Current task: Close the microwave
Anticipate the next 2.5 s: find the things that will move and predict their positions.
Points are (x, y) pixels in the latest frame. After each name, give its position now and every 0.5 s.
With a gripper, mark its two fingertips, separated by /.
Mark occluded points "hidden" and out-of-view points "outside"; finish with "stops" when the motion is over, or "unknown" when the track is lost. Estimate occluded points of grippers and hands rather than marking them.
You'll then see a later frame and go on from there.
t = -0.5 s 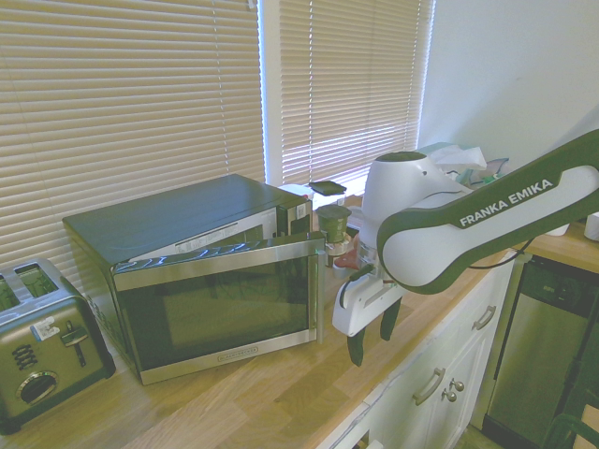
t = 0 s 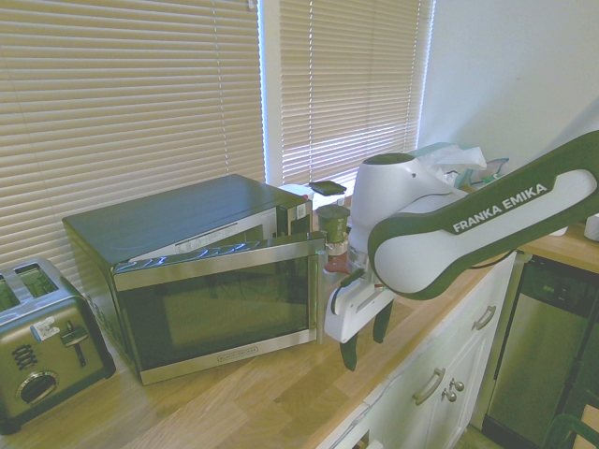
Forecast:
microwave door: (225, 307) (225, 307) (225, 307) (221, 302) (215, 294) (211, 291)
robot gripper: (351, 369)/(379, 342) (313, 362)/(343, 331) (275, 339)/(310, 307) (251, 309)/(285, 280) (233, 287)/(268, 261) (226, 280)/(261, 254)

